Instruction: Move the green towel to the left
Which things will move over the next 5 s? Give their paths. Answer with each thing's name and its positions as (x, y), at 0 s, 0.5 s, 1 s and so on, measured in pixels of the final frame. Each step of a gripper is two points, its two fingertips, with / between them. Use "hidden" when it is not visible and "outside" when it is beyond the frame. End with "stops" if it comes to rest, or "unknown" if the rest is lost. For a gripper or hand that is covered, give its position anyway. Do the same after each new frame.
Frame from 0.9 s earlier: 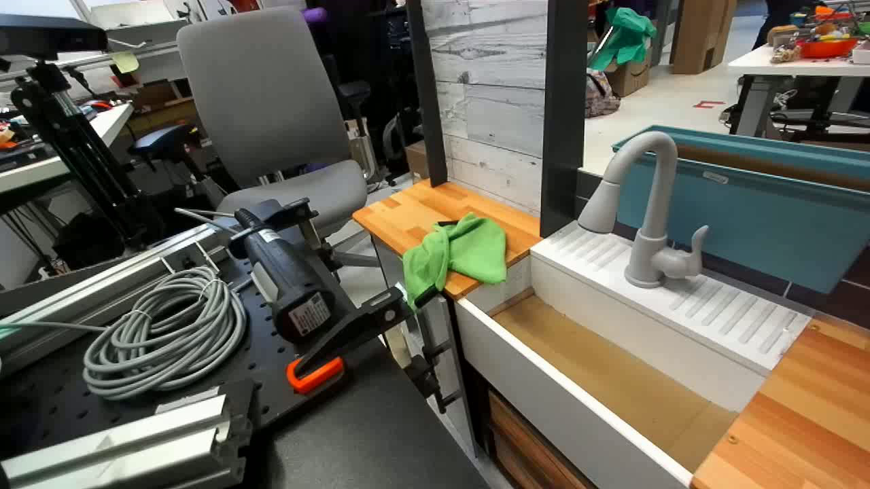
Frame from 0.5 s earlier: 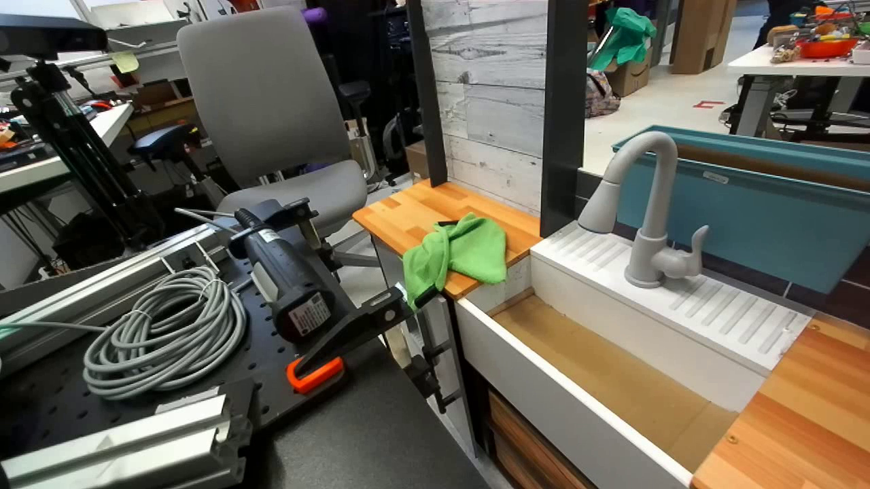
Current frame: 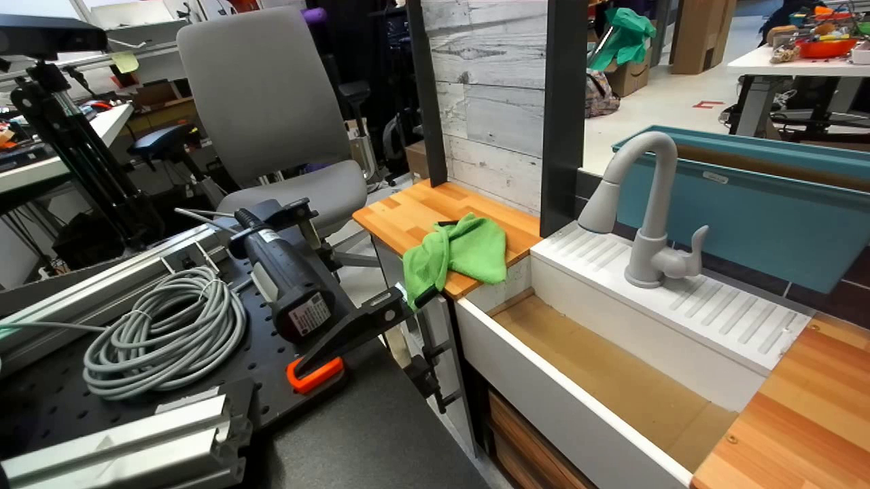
green towel: (454, 254) (454, 254) (454, 254) (454, 254) (454, 254) (454, 254) (454, 254) (449, 251) (426, 236) (411, 227) (398, 219)
gripper: outside outside (438, 75)/(404, 74) (460, 204)/(431, 184) (458, 206)/(429, 186) (455, 236)/(429, 217) (476, 261)/(449, 241) (476, 269)/(448, 251) (451, 251)/(423, 239) (424, 232)/(396, 226) (419, 226)/(391, 221)

